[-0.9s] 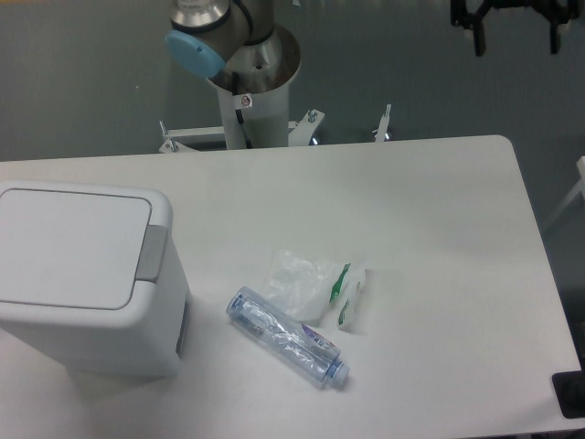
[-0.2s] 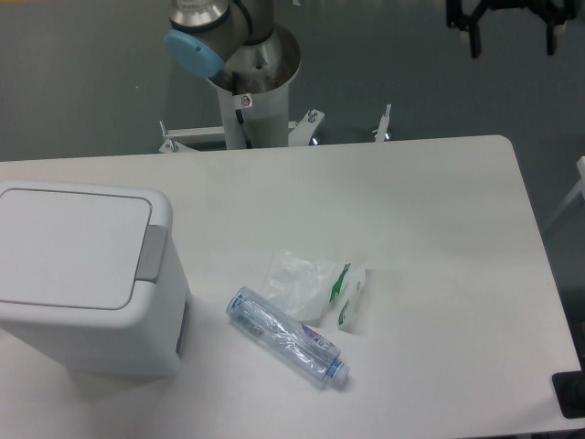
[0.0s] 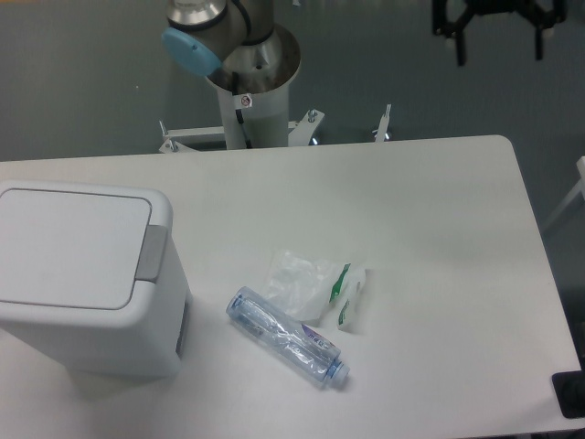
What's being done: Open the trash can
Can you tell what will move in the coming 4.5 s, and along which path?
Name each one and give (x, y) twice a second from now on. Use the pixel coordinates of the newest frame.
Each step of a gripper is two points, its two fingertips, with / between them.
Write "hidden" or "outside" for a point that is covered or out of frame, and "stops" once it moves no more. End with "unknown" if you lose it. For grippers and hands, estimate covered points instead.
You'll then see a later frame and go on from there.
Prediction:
white trash can lid: (69, 248) (69, 248) (69, 248) (69, 248) (69, 248) (69, 248) (69, 248) (69, 248) (5, 187) (4, 212)
gripper: (551, 49)/(476, 57) (457, 100)/(382, 110) (342, 200)/(270, 207) (282, 247)/(212, 250) (240, 256)/(170, 256) (233, 255)/(165, 255) (228, 257)/(159, 257) (229, 258)/(160, 258) (229, 259)/(161, 259) (232, 247)/(160, 246)

